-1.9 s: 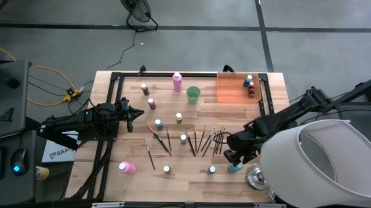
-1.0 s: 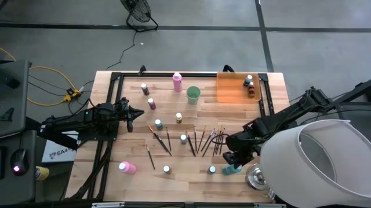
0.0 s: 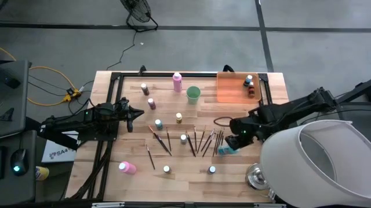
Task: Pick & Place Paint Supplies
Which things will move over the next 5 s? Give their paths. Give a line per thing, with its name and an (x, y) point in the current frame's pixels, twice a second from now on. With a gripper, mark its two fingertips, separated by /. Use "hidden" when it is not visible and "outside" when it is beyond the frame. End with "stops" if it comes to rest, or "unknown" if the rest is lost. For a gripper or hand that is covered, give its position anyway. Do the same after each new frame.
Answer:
large light blue paint bottle: (228, 150) (223, 127) (224, 107) (230, 93) (232, 88) (229, 89) (227, 90) stops
robot's right gripper: (234, 150)/(238, 149) (232, 129)/(235, 128) (232, 110)/(235, 109) (236, 94)/(240, 94) (235, 91)/(239, 91) (230, 88)/(234, 88) (228, 89)/(232, 90) (227, 88)/(232, 89) (226, 85)/(231, 85) (226, 86)/(231, 87) (227, 101)/(231, 98)

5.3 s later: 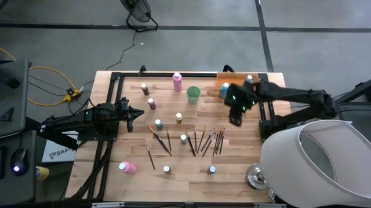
small dark paint bottle: (212, 170) (212, 170) (212, 170) (212, 170) (212, 170) (211, 170) (211, 170) (212, 164) (214, 149) (218, 134) (230, 115)
robot's right gripper: (228, 118)/(229, 113) (229, 150)/(227, 144) (220, 170)/(213, 160) (215, 174)/(208, 165) (215, 174)/(210, 167) (214, 173)/(210, 167) (214, 173)/(210, 167) (213, 172)/(210, 167) (208, 159)/(208, 155) (220, 129)/(223, 126) (235, 106)/(238, 105)

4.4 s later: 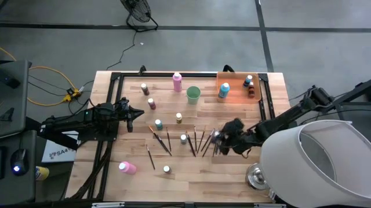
small dark paint bottle: (215, 138) (228, 118) (240, 99) (248, 88) hidden hidden hidden hidden hidden hidden (253, 96)
robot's right gripper: (216, 136)/(218, 132) (232, 110)/(236, 109) (243, 92)/(247, 92) (251, 87)/(255, 88) (249, 92)/(253, 93) (253, 94)/(257, 96) (252, 96)/(258, 98) (251, 93)/(260, 96) (239, 99)/(247, 96) (231, 113)/(236, 106) (224, 124)/(228, 116)

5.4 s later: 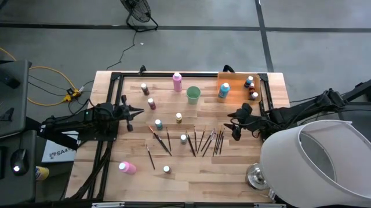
small purple paint bottle: (152, 104) (152, 104) (152, 104) (152, 104) (152, 104) (152, 104) (152, 104) (152, 104) (152, 104) (155, 102) (164, 102)
robot's left gripper: (144, 111)/(144, 111) (145, 108)/(145, 109) (144, 107)/(145, 108) (144, 104)/(146, 112) (143, 104)/(148, 112) (147, 103)/(152, 111) (149, 103)/(155, 110) (151, 104)/(157, 110) (151, 104)/(155, 108) (155, 103)/(158, 106) (165, 101)/(168, 105)

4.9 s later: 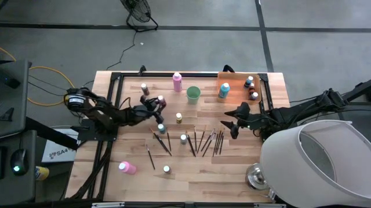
small purple paint bottle: (162, 102) (174, 103) (179, 102) (182, 100) (185, 99) (198, 93) (212, 86) (226, 79) (234, 84) (242, 90) hidden
robot's left gripper: (163, 101)/(166, 105) (176, 101)/(178, 106) (187, 98)/(188, 104) (188, 98)/(189, 104) (187, 98)/(189, 104) (187, 99)/(188, 105) (184, 94)/(186, 101) (177, 91)/(180, 98) (174, 90)/(176, 97) stops
robot's right gripper: (221, 121)/(224, 114) (214, 113)/(217, 106) (202, 107)/(205, 99) (188, 100)/(192, 91) (183, 100)/(186, 92) (184, 98)/(186, 94) (193, 87)/(196, 85) (224, 74)/(229, 74) (242, 76)/(246, 76) (248, 82)/(252, 83) (248, 87)/(252, 88)

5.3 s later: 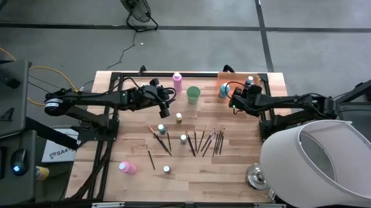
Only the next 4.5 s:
robot's left gripper: (173, 91)/(175, 98) (173, 91)/(175, 98) (173, 91)/(175, 98) (172, 90)/(175, 98) (159, 81)/(164, 88) (148, 81)/(153, 86) (143, 88)/(148, 92) (141, 95)/(146, 98) stops
robot's right gripper: (248, 88)/(252, 90) (246, 92)/(250, 93) (244, 95)/(249, 96) (243, 93)/(250, 95) (238, 85)/(246, 86) (225, 79)/(231, 78) (223, 84)/(229, 82) (223, 84)/(229, 82) (221, 87)/(227, 84) (221, 87)/(227, 84)

